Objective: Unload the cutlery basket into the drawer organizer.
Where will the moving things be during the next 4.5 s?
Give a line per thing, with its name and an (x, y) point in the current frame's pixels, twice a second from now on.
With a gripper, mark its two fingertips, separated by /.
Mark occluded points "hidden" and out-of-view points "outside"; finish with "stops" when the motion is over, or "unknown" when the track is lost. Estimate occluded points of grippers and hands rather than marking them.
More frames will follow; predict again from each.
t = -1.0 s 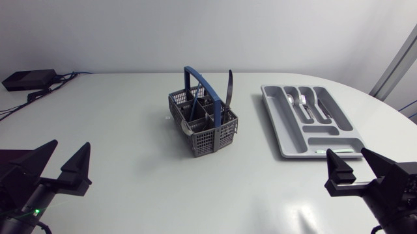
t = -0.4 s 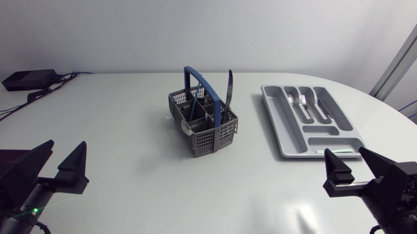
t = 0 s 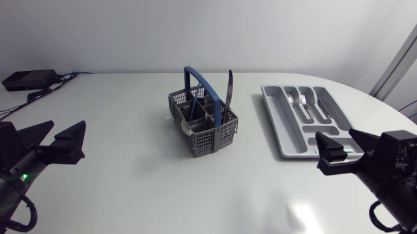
metal spoon: (192, 134) (192, 134) (192, 134) (192, 134) hidden hidden hidden (211, 123) (213, 126) (215, 130)
robot's left gripper: (54, 121)/(88, 122) (92, 121)/(119, 126) (124, 122)/(145, 133) (139, 119)/(159, 135) (142, 119)/(161, 136) (141, 117)/(161, 135) (151, 112)/(170, 134) (184, 114)/(201, 139) (204, 142)/(214, 173) (214, 154)/(218, 170)
robot's right gripper: (314, 134)/(349, 132) (269, 131)/(300, 122) (217, 141)/(241, 124) (180, 139)/(203, 122) (185, 132)/(192, 128) (185, 117)/(186, 116) (193, 75)/(194, 75) (204, 111)/(205, 110) (209, 130)/(210, 129) (210, 128)/(211, 126)

